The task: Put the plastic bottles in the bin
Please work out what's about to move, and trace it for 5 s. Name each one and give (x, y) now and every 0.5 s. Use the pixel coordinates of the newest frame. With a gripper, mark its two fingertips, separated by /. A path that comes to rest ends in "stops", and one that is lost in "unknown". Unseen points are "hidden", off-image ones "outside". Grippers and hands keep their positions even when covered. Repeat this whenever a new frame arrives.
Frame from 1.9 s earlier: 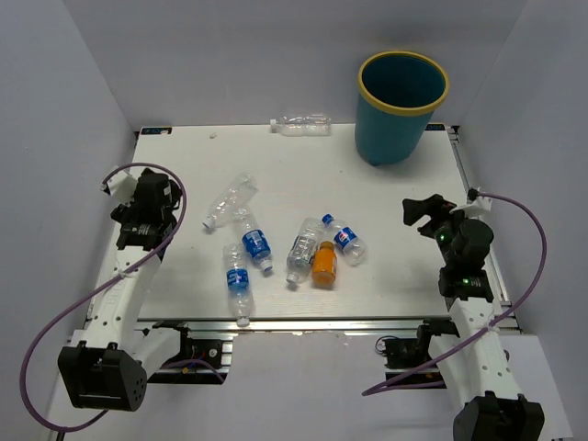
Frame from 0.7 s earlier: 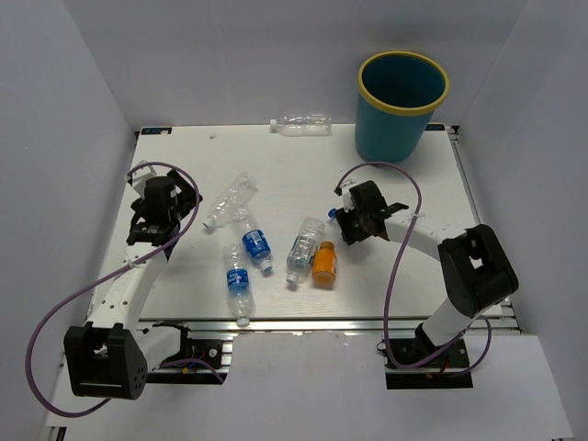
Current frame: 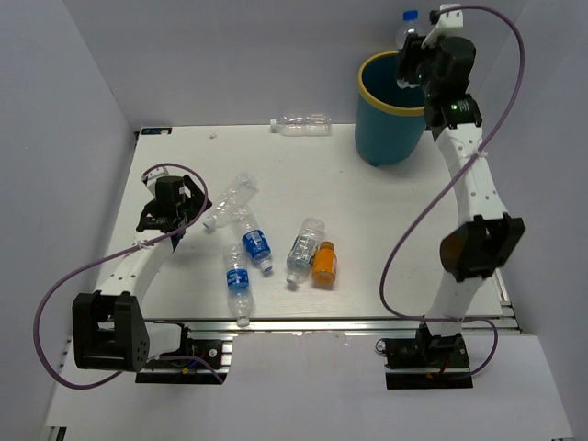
orange bottle: (324, 265) (324, 265) (324, 265) (325, 264) (334, 249) (380, 135) hidden hidden hidden hidden hidden
clear bottle with pale label: (304, 251) (304, 251) (304, 251) (304, 251) (304, 251) (304, 251) (304, 251) (304, 251) (305, 251) (307, 253) (324, 206)
robot's right gripper: (396, 57)/(415, 56) (381, 81)/(409, 80) (340, 159)/(367, 152) (314, 246)/(339, 243) (327, 269)/(347, 269) (357, 170)/(380, 172) (396, 49)/(427, 54) (361, 91)/(394, 88) (298, 234)/(326, 231) (294, 247)/(320, 248) (304, 222)/(327, 222)

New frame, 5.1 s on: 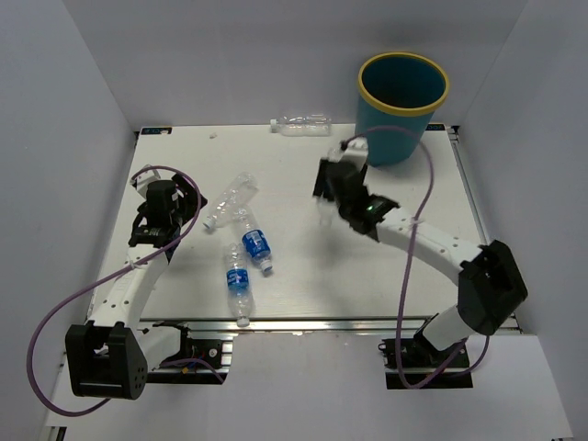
clear bottle with pale label: (331, 186) (409, 52) hidden hidden hidden hidden hidden hidden hidden hidden hidden
bottle with dark blue label: (254, 241) (254, 241) (254, 241) (254, 241) (255, 240) (258, 237) (299, 176) (362, 94) (391, 95) (381, 97) (380, 97)
bottle with light blue label: (238, 283) (238, 283) (238, 283) (238, 283) (238, 283) (238, 283) (238, 283) (238, 283) (239, 283) (242, 282) (281, 256)
robot's left gripper: (176, 213)/(199, 195) (176, 213)/(199, 194) (177, 214)/(199, 195) (180, 214)/(203, 196) (190, 228)/(211, 208) (195, 239)/(215, 220) (204, 249)/(226, 232) (213, 268)/(238, 253) (223, 276)/(249, 265) (234, 279)/(250, 274) (293, 242)/(307, 247)
robot's right gripper: (319, 181)/(342, 183) (407, 32)/(435, 47) (395, 44)/(426, 53) (308, 144)/(335, 133) (252, 246)/(271, 229) (249, 246)/(266, 234) (275, 215)/(289, 209) (384, 49)/(404, 51) (394, 63)/(423, 68) (373, 97)/(403, 96) (311, 216)/(318, 210)

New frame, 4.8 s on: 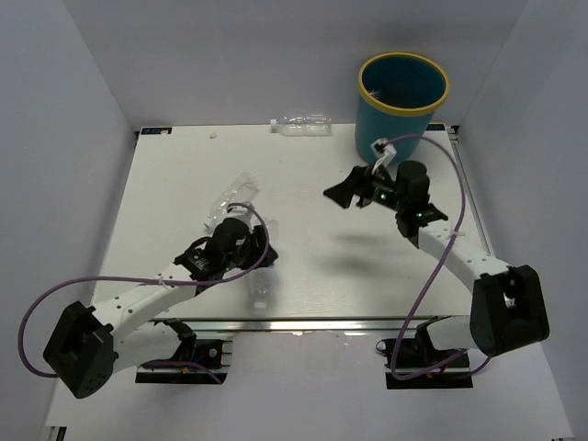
bottle with light blue label: (264, 263) (301, 247) (302, 239) (354, 157) (411, 69) (413, 98) (415, 104) (415, 104) (415, 104) (415, 104) hidden
clear unlabelled round bottle: (231, 200) (231, 200) (231, 200) hidden hidden (231, 200) (230, 198) (256, 190) (295, 206) (317, 210) (358, 126)
robot's left gripper: (262, 256)/(278, 255) (302, 241)/(316, 248) (305, 237)/(328, 251) (271, 213)/(301, 217) (244, 188)/(273, 195) (221, 186)/(248, 196) (213, 196)/(238, 203) (231, 198)/(250, 203) (295, 211)/(309, 224) (303, 218)/(321, 237) (229, 172)/(256, 172)
robot's right gripper: (324, 190)/(340, 185) (310, 224)/(311, 216) (302, 221)/(304, 215) (346, 134)/(364, 134) (420, 24)/(448, 32) (390, 61)/(422, 63) (357, 155)/(378, 151) (341, 185)/(356, 183) (312, 197)/(326, 195) (309, 189)/(320, 189) (362, 88)/(383, 90)

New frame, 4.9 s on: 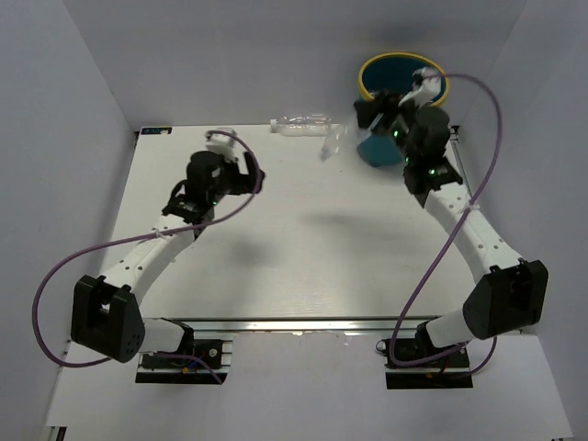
bottle with light blue label: hidden hidden hidden (419, 103) (423, 102) (431, 100) (439, 98) stops
clear unlabelled round bottle: (354, 130) (388, 95) (397, 93) (391, 98) (392, 98) (401, 97) (409, 97) stops
clear unlabelled square bottle: (301, 125) (301, 125) (301, 125) (301, 125) (301, 125) (301, 125) (296, 125) (262, 136) (223, 149) (204, 161) (252, 179)
teal bin with yellow rim: (401, 107) (401, 107) (401, 107) (401, 107) (404, 107) (411, 107) (418, 107) stops
robot's left gripper: (236, 172)/(264, 174) (198, 189)/(224, 180) (196, 187)/(222, 178) (200, 188)/(225, 179) (205, 184)/(229, 176) (208, 181)/(232, 173) (211, 177)/(235, 169) (213, 171)/(236, 162) (206, 156)/(225, 142) (199, 165)/(211, 159) (238, 181)/(253, 181)
robot's right gripper: (355, 103)/(375, 104) (411, 39)/(435, 44) (379, 47)/(412, 43) (282, 80)/(308, 67) (286, 130)/(309, 124) (306, 108)/(329, 109) (311, 117)/(330, 123) (274, 141)/(292, 138) (250, 173)/(265, 158) (278, 171)/(295, 156) (293, 180)/(311, 168)

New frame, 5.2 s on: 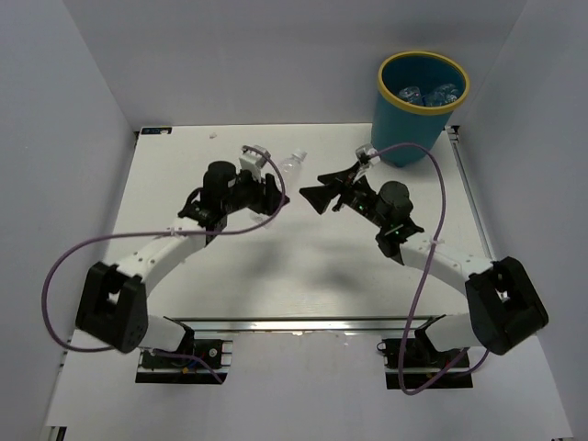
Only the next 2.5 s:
clear unlabelled square bottle: (279, 186) (311, 180) (353, 142) (408, 71) (408, 79) (408, 88)
robot's left gripper: (275, 191)/(288, 198) (300, 208)/(310, 220) (280, 190)/(305, 205) (243, 175)/(271, 179) (238, 177)/(266, 179) (229, 178)/(258, 176)
robot's right gripper: (300, 189)/(317, 177) (298, 199)/(306, 188) (322, 165)/(332, 163) (433, 18)/(453, 24) (417, 62)/(446, 70) (461, 37)/(500, 48)

